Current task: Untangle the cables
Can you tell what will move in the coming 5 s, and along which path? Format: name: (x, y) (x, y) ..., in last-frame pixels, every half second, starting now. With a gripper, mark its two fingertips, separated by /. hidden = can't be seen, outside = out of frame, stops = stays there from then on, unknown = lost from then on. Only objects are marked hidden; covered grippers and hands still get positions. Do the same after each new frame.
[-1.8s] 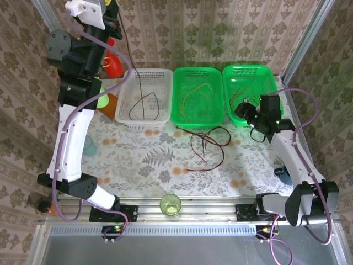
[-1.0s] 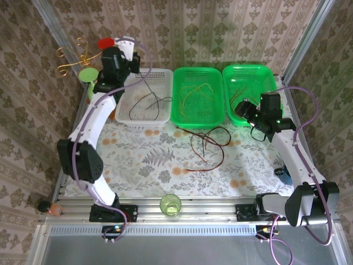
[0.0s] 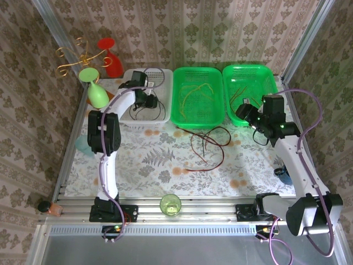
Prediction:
robot's left gripper: (149, 104)/(155, 104) (142, 80)/(157, 82) (150, 80)/(165, 85) (149, 110)/(163, 115) (142, 131)/(156, 132) (140, 135)/(153, 135) (139, 134)/(152, 134) (139, 134)/(152, 133) (139, 134)/(152, 133) (139, 134)/(152, 133) (141, 130)/(153, 130)
robot's right gripper: (240, 111)/(252, 119) (239, 114)/(251, 122) (230, 133)/(242, 139) (209, 154)/(221, 153) (194, 166)/(203, 158) (189, 171)/(194, 164) (186, 171)/(190, 167) (184, 169)/(188, 166) (186, 168)/(188, 167) (188, 167)/(188, 167) (192, 144)/(192, 144)

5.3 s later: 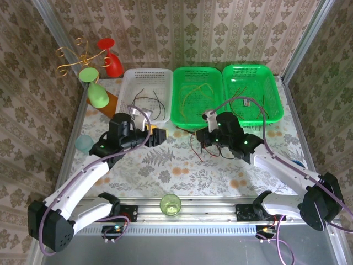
red cable: (202, 146) (199, 144) (198, 144) (197, 144) (197, 144) (197, 144) stops
robot's left gripper: (156, 127)/(167, 131) (182, 131)/(187, 137) (194, 132)/(196, 136) (197, 134)/(198, 136) (199, 134)/(199, 135) (199, 134)/(199, 135) (199, 134)/(199, 134) (198, 134)/(198, 134) (197, 133)/(197, 133) (197, 133)/(197, 133) (194, 131)/(194, 131)
robot's right gripper: (196, 133)/(196, 132) (199, 124)/(199, 124) (198, 124)/(198, 124) (198, 124)/(198, 124) (198, 124)/(198, 124) (198, 124)/(198, 124) (200, 123)/(203, 123) (199, 125)/(203, 124) (197, 128)/(200, 127) (198, 129)/(198, 129) (202, 127)/(202, 127)

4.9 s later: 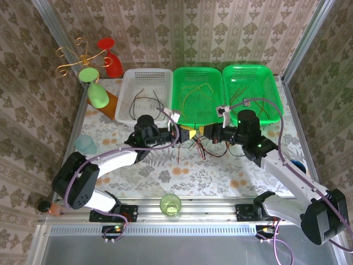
black cable: (197, 140) (191, 133) (180, 122) (167, 119) (150, 123) (133, 127) (124, 123) (127, 104) (135, 80) (143, 85) (148, 110)
red cable: (194, 144) (192, 138) (194, 128) (209, 126) (229, 135) (249, 145) (261, 148) (260, 142) (257, 132) (257, 123) (258, 117)
red cable: (206, 144) (204, 144) (202, 147) (205, 151) stops
robot's left gripper: (195, 131)/(195, 132) (186, 121)/(186, 121) (165, 108)/(165, 108) (138, 101)/(138, 101) (118, 101)/(118, 101) (101, 107)/(101, 107) (104, 113)/(104, 113) (103, 87)/(104, 87) (111, 45)/(111, 45) (134, 61)/(134, 61) (147, 99)/(147, 99)
robot's right gripper: (200, 128)/(200, 128) (215, 123)/(216, 123) (229, 112)/(230, 112) (243, 104)/(243, 104) (264, 102)/(265, 102) (285, 111)/(286, 111) (288, 114)/(288, 114) (288, 99)/(289, 99) (282, 84)/(283, 84) (281, 79)/(282, 79) (283, 77)/(283, 77)

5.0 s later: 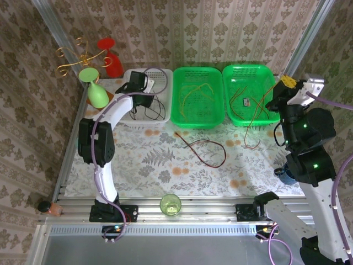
red cable: (258, 117) (258, 111) (258, 99) (258, 81) (259, 70) (260, 78) (261, 86) (261, 62) (257, 68) (250, 85) (244, 100)
robot's left gripper: (147, 98)/(147, 99) (148, 105)/(148, 105) (145, 94)/(156, 97) (144, 84)/(157, 88) (143, 99)/(155, 103) (142, 103)/(155, 106) (143, 104)/(156, 108) (145, 105)/(158, 109) (146, 109)/(159, 113) (146, 110)/(159, 113) (149, 111)/(163, 115)
robot's right gripper: (283, 77)/(283, 77) (284, 70)/(285, 70) (287, 51)/(287, 51) (282, 12)/(283, 12) outside (292, 21)/(292, 21) (294, 36)/(295, 36) outside (272, 20)/(273, 20) (272, 60)/(272, 60) (289, 67)/(290, 67)

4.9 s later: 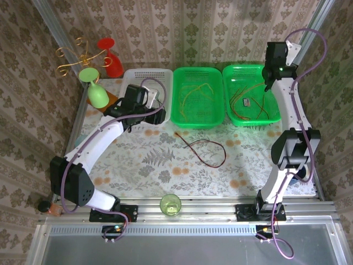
red cable: (244, 100) (245, 102) (249, 102) (252, 103) (255, 103) (250, 102) stops
robot's left gripper: (149, 111)/(163, 115) (150, 111)/(163, 115) (151, 111)/(164, 115) (152, 111)/(166, 116) (153, 112)/(167, 116) (153, 112)/(167, 116) (152, 115)/(166, 119) (152, 115)/(166, 119) (151, 115)/(166, 120) (150, 119)/(165, 123) (149, 133)/(163, 136)
robot's right gripper: (288, 67)/(288, 67) (291, 81)/(291, 81) (292, 84)/(293, 84) (287, 88)/(287, 88) (297, 89)/(297, 89) (272, 85)/(272, 85) (261, 86)/(262, 86) (245, 101)/(245, 101) (239, 101)/(249, 105) (235, 94)/(248, 98) (207, 131)/(220, 129)

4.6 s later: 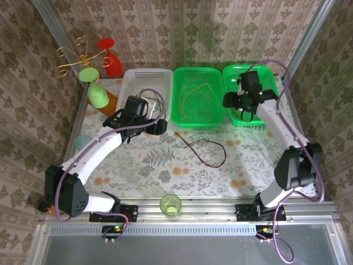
red cable: (205, 151) (205, 151) (205, 151) (205, 151) (205, 151) (204, 153) (199, 148) (198, 141) stops
black cable: (206, 150) (206, 150) (206, 150) (206, 150) (206, 150) (204, 152) (199, 146) (197, 139) stops
robot's left gripper: (150, 122)/(164, 125) (149, 135)/(163, 138) (147, 137)/(162, 140) (146, 137)/(162, 140) (146, 138)/(162, 141) (147, 135)/(163, 138) (149, 130)/(163, 131) (158, 123)/(169, 125) (173, 120)/(180, 121) (180, 115)/(184, 114) (184, 110)/(186, 110)
robot's right gripper: (228, 101)/(241, 104) (203, 138)/(215, 136) (193, 151)/(199, 149) (192, 154)/(197, 152) (195, 156)/(199, 154) (197, 158)/(197, 158) (196, 149)/(196, 149) (197, 141)/(197, 141) (197, 138)/(197, 138) stops

